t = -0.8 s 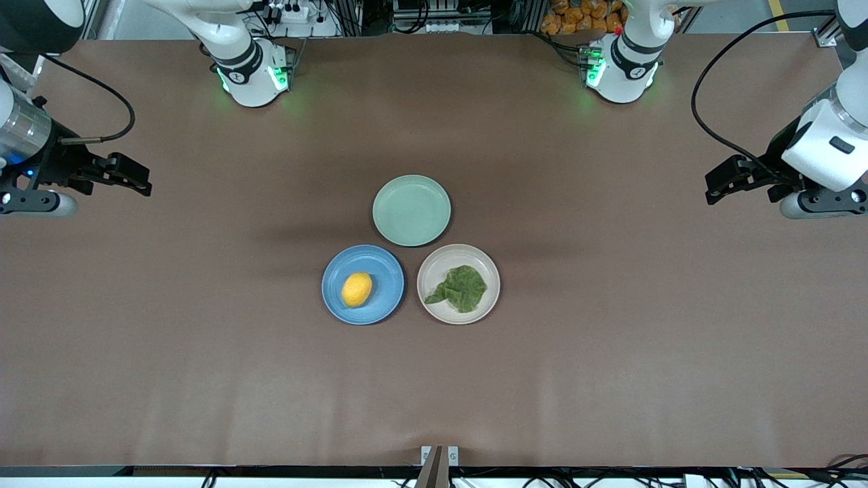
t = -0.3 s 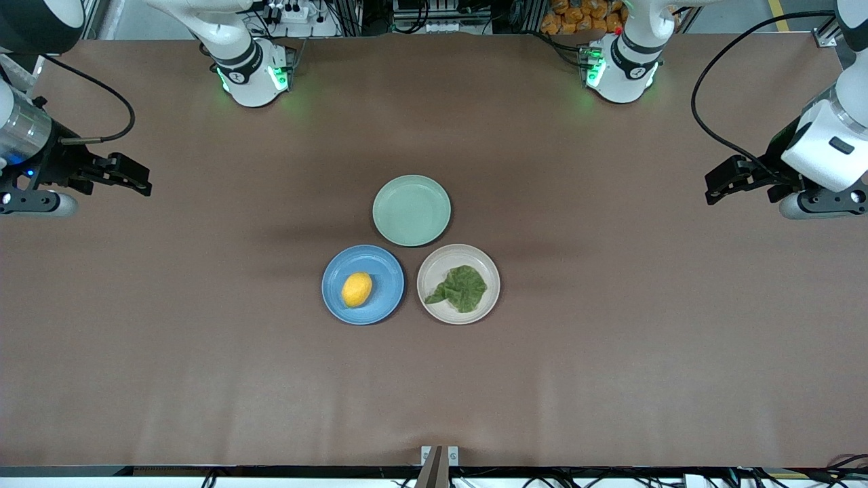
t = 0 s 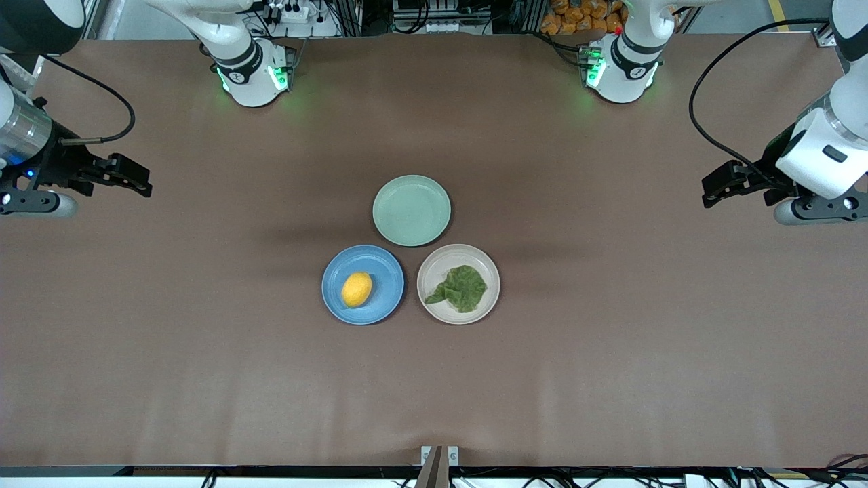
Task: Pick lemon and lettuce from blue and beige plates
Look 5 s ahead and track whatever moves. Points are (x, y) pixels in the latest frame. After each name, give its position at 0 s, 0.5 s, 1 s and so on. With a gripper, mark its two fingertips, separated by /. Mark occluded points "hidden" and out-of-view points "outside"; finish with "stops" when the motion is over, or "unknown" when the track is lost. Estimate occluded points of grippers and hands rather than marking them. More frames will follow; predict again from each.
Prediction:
yellow lemon: (357, 289) (357, 289) (357, 289) (356, 290) (355, 291) (351, 293) (334, 293) (276, 289) (241, 284) (227, 277) (228, 270)
robot's left gripper: (706, 204)/(763, 201) (654, 225)/(707, 225) (525, 278)/(571, 274) (454, 298)/(494, 297) (426, 299)/(463, 303) (429, 301)/(461, 305) (431, 291)/(458, 296) (435, 289)/(448, 292) (439, 286)/(442, 287) (450, 278)/(454, 278) (546, 279)/(550, 278)
robot's right gripper: (95, 191)/(148, 192) (164, 240)/(211, 243) (285, 258)/(322, 272) (332, 270)/(365, 284) (346, 273)/(377, 287) (354, 278)/(375, 288) (335, 278)/(356, 288) (264, 274)/(289, 279) (219, 273)/(242, 273) (221, 265)/(244, 264) (221, 260)/(242, 259)

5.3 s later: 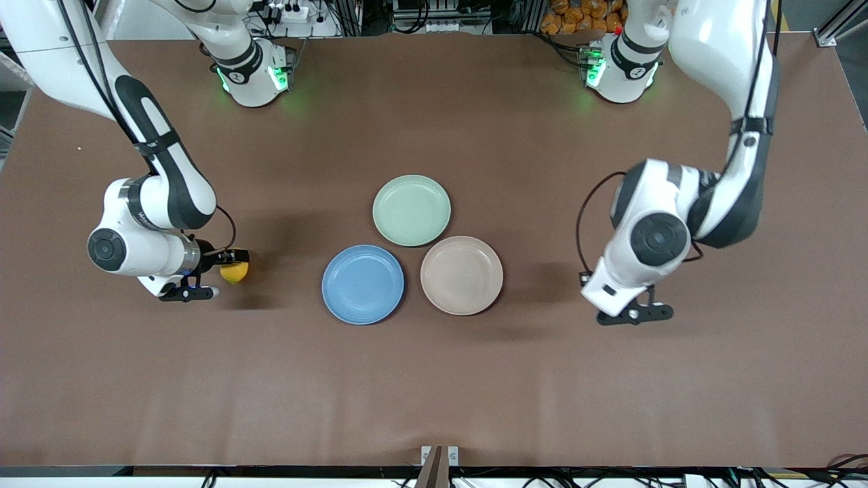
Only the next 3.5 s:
robot's left gripper: (603, 284)/(607, 284) (593, 287)/(599, 286) (601, 291)/(636, 288) (647, 262)/(700, 255) (705, 224)/(764, 218) (722, 214)/(781, 211) (718, 202)/(776, 200) (719, 203)/(778, 200)
robot's right gripper: (217, 260)/(245, 258) (185, 264)/(221, 261) (112, 233)/(157, 233) (85, 191)/(137, 192) (102, 184)/(154, 188) stops

